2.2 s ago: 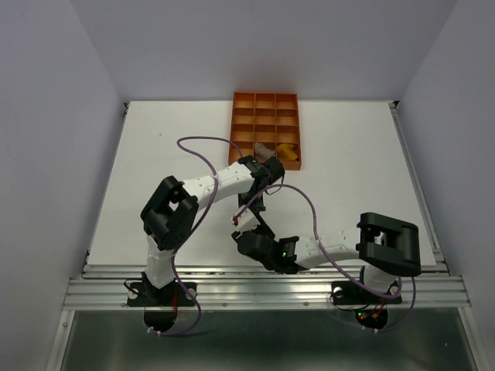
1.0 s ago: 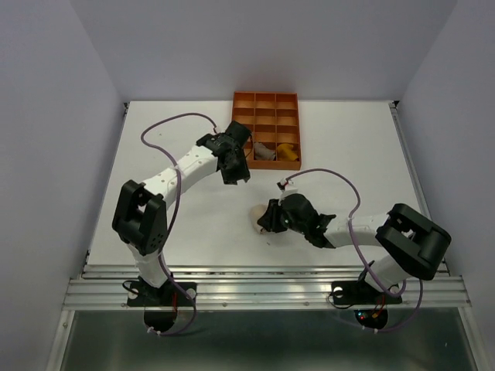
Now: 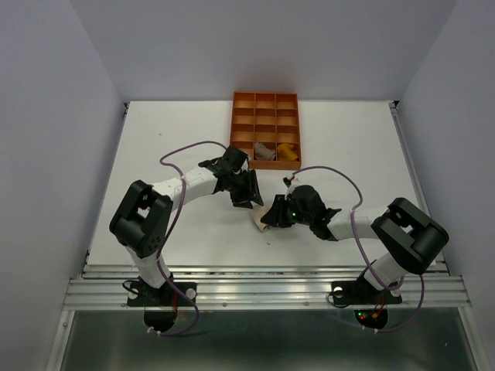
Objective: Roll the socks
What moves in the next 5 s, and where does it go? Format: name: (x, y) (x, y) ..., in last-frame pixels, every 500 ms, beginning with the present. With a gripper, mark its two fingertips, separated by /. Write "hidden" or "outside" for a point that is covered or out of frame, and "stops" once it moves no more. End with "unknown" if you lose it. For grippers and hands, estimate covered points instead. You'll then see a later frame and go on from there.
beige rolled sock: (262, 217) (261, 218) (261, 218) (262, 218) hidden hidden hidden (265, 213) hidden (280, 153) (271, 141)
robot's left gripper: (253, 207)/(263, 204) (253, 212)/(261, 210) (257, 213)/(264, 212) (258, 212)/(264, 212) (258, 213)/(264, 212) (259, 213)/(265, 212) (259, 213)/(266, 212) (256, 211)/(264, 209) (249, 172)/(260, 169) (211, 143)/(224, 139) (216, 117)/(224, 116)
robot's right gripper: (263, 219)/(267, 219) (262, 220)/(266, 219) (263, 223)/(277, 217) (260, 227)/(275, 217) (257, 227)/(271, 215) (254, 227)/(267, 214) (257, 228)/(267, 217) (258, 223)/(264, 218) (267, 220)/(274, 216) (277, 186)/(284, 184) (271, 144)/(278, 141)

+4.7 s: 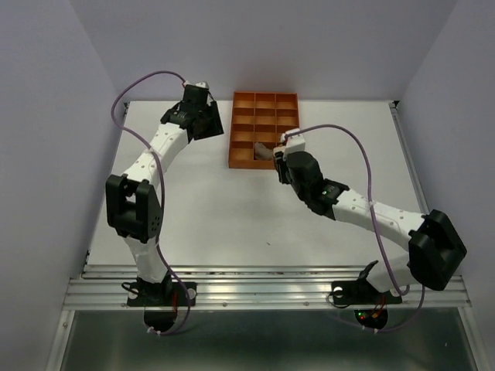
beige rolled sock: (280, 153) (265, 133) (254, 130) (249, 131) hidden hidden hidden hidden (235, 153) stops
robot's left gripper: (209, 134)/(221, 131) (221, 120)/(229, 119) (229, 131)/(235, 131) (232, 131)/(234, 131) (232, 131)/(234, 131) (230, 134)/(232, 133) (228, 136)/(230, 135) (227, 138)/(229, 137) stops
robot's right gripper: (279, 163)/(287, 161) (268, 139)/(274, 136) (258, 136)/(264, 133) (251, 137)/(257, 133) (246, 142)/(251, 137) (243, 151)/(246, 145) (240, 154)/(243, 149) (234, 159)/(238, 153) (234, 163)/(238, 159) (237, 166)/(241, 163) (237, 166)/(241, 164)

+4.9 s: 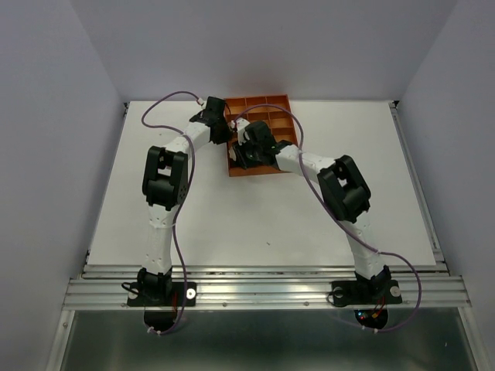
robot's right gripper: (237, 166)/(241, 164) (238, 168)/(245, 163) (236, 168)/(248, 160) (235, 169)/(248, 160) (233, 156)/(247, 147) (232, 159)/(245, 151) (233, 157)/(238, 154) (238, 158)/(240, 157) (233, 157)/(241, 154) (230, 159)/(245, 152) (229, 153)/(249, 143)

